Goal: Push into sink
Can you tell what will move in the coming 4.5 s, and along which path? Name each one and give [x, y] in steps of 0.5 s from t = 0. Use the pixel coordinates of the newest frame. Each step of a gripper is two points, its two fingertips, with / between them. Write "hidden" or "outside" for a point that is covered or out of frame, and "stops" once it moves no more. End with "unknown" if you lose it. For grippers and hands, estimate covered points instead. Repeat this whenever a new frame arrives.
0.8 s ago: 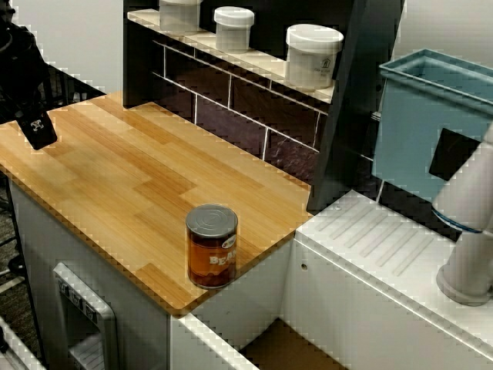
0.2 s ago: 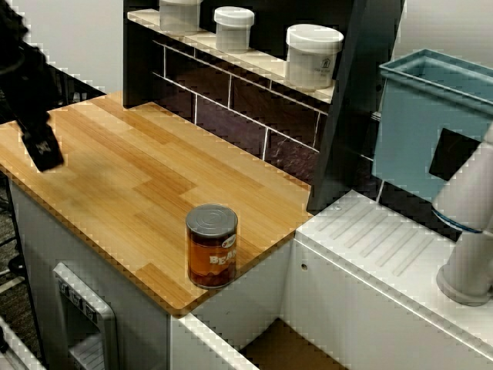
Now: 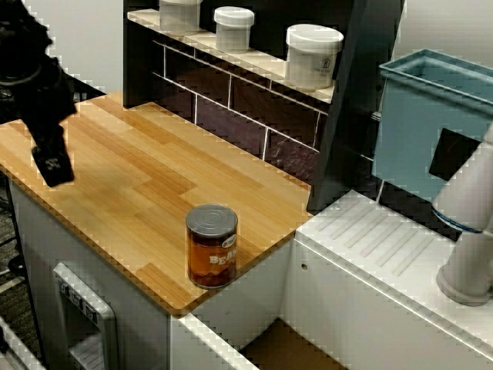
can of beans: [212, 246] [212, 246] [212, 246] [212, 246] [212, 246] [212, 246] [213, 246] [218, 242] [225, 240] [231, 238]
black gripper: [62, 184]/[58, 178] [87, 199]/[82, 193] [108, 218]/[102, 212] [123, 243]/[118, 236] [141, 261]/[135, 254] [163, 278]/[157, 271] [183, 284]/[177, 277] [196, 273]/[190, 266] [205, 268]/[199, 261] [213, 267]/[207, 260]

